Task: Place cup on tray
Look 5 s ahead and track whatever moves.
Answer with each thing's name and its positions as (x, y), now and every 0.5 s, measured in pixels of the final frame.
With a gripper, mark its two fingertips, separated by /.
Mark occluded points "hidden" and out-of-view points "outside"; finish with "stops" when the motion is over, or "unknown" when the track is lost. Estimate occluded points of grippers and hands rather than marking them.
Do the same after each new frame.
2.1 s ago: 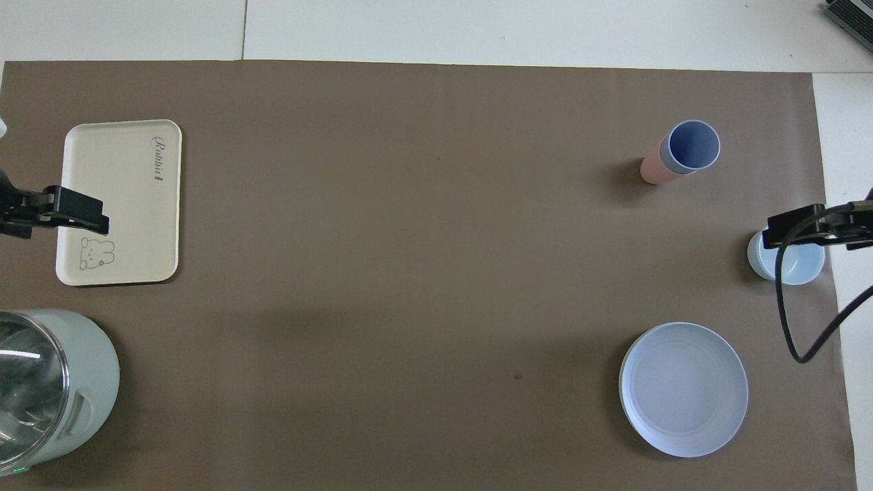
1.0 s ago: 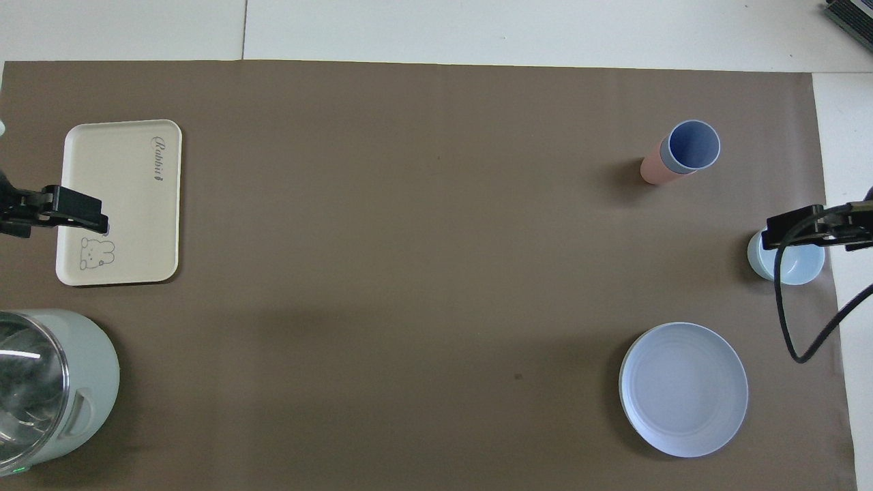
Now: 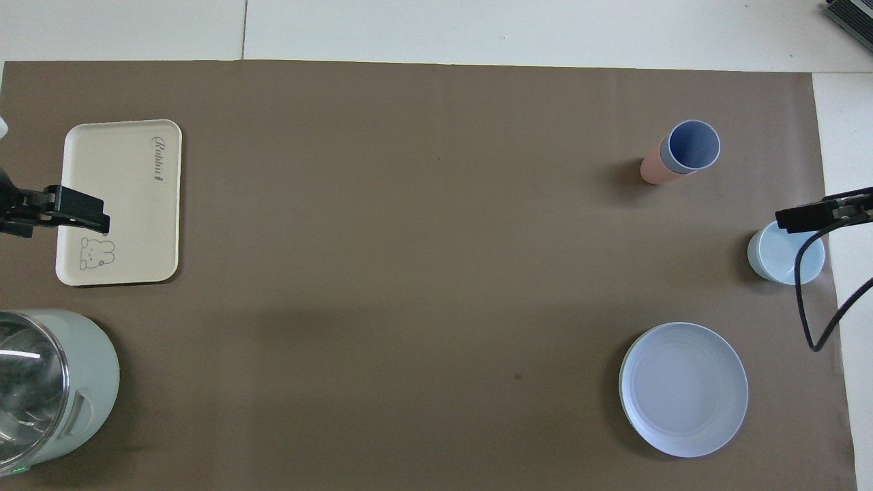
blue cup: (683, 150) (683, 150) (683, 150) (683, 150) (683, 150) (681, 149) (681, 148) (682, 145) (693, 129) (643, 129) (559, 155)
pink cup: (671, 160) (671, 160) (671, 160) (671, 160) (671, 160) (668, 158) (669, 158) (670, 155) (681, 146) (639, 148) (568, 169)
robot's left gripper: (101, 224)/(28, 229) (100, 219)/(27, 224) (120, 218)/(47, 220) (133, 219)/(60, 219) (132, 219)/(60, 219) (131, 219)/(59, 219) (132, 214)/(59, 214) (141, 207)/(70, 206) (168, 205)/(98, 202) (264, 193)/(203, 204) (389, 146)/(351, 174)
robot's right gripper: (854, 199)/(784, 218) (821, 158)/(780, 206) (757, 161)/(731, 203) (719, 155)/(698, 193) (705, 139)/(682, 175) (687, 138)/(664, 173) (681, 136)/(658, 171) (678, 137)/(658, 167) (687, 126)/(667, 159) (665, 118)/(637, 157) (563, 155)/(538, 201)

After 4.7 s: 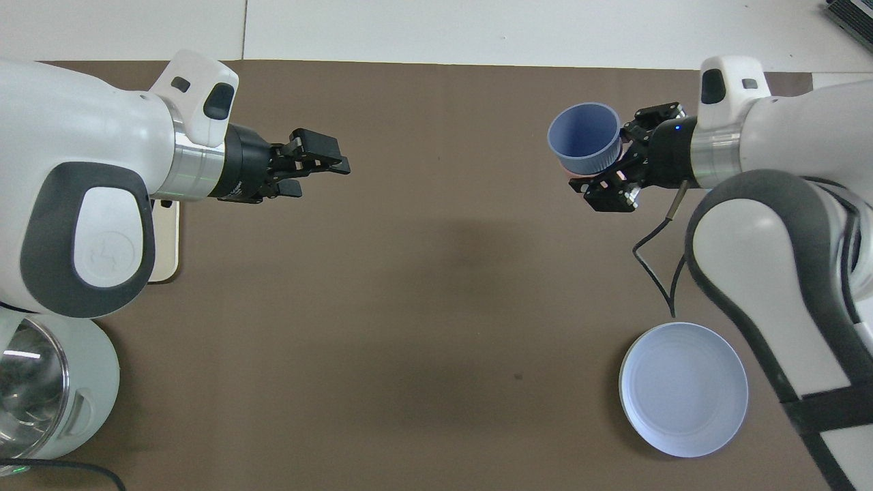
blue cup: (585, 140) (536, 169) (497, 191) (498, 191) (494, 186) (435, 161) (257, 139) (133, 145) (91, 173) (84, 183) (83, 186)
pink cup: (589, 157) (549, 180) (517, 198) (519, 197) (520, 197) (536, 191) (621, 154) (672, 136) (680, 146) (672, 164) (669, 170)
robot's left gripper: (339, 166)/(294, 188) (438, 138)/(407, 167) (480, 167)/(449, 192) (476, 188)/(463, 197) (470, 193)/(466, 196) (398, 148)/(395, 151) (230, 117)/(226, 118) (58, 138)/(55, 138) (60, 166)/(57, 166) (49, 180)/(46, 180) (47, 181)/(44, 182)
robot's right gripper: (604, 138)/(577, 181) (538, 166)/(516, 216) (524, 175)/(506, 226) (524, 175)/(505, 226) (525, 175)/(506, 226) (528, 170)/(509, 221) (623, 129)/(594, 177) (696, 106)/(669, 145) (687, 128)/(664, 161) (676, 150)/(657, 182) (675, 153)/(655, 187)

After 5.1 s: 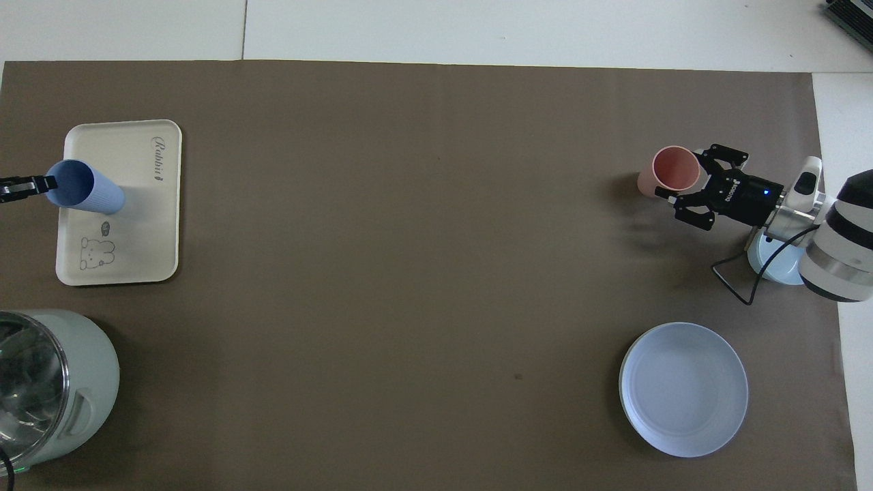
robot's left gripper: (48, 181)/(40, 182) (47, 180)/(15, 185) (3, 191)/outside (87, 193)/(36, 188) (73, 213)/(11, 207) (83, 214)/(2, 208) (107, 204)/(30, 202) (111, 211)/(34, 209) (104, 216)/(25, 213) stops
robot's right gripper: (675, 153)/(655, 187) (678, 152)/(656, 192) (693, 143)/(670, 185) (745, 128)/(721, 175) (771, 142)/(727, 181) (784, 202)/(714, 208) (869, 254)/(787, 244) (868, 257)/(786, 247) outside/(822, 267) outside/(840, 278) outside/(817, 284)

